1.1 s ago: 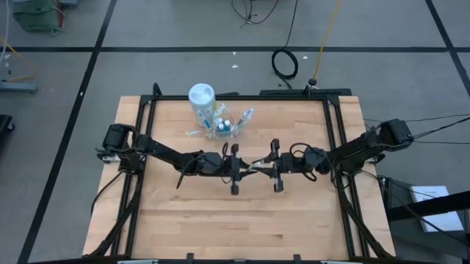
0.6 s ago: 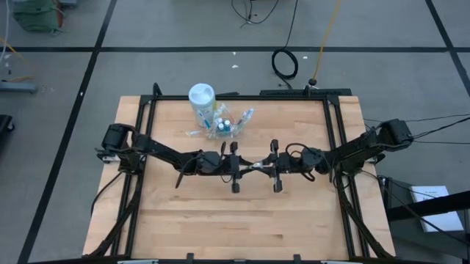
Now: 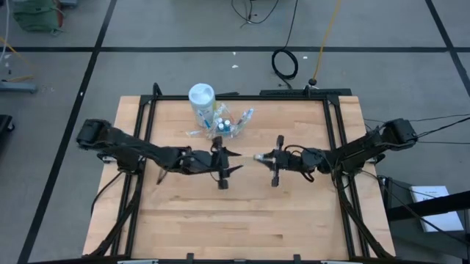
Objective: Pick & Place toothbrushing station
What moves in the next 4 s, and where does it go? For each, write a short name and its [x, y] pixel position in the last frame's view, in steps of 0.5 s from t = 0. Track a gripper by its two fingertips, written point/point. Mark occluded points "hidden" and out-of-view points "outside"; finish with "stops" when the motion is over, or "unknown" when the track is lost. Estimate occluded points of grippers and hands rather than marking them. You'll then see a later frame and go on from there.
small white toothpaste tube: [258, 157] [248, 125] [243, 120] [241, 122] stops
robot's left gripper: [243, 155]/[244, 165] [220, 134]/[223, 142] [220, 134]/[223, 143] [220, 135]/[223, 143] [203, 131]/[207, 139] [175, 131]/[177, 139] [176, 146]/[176, 155] [182, 148]/[182, 157] [184, 150]/[184, 158]
robot's right gripper: [253, 158]/[253, 157] [245, 126]/[245, 126] [241, 119]/[241, 119] [240, 121]/[243, 116] [263, 131]/[265, 123] [293, 138]/[294, 132] [299, 153]/[299, 148] [299, 159]/[298, 153] [295, 161]/[294, 156]

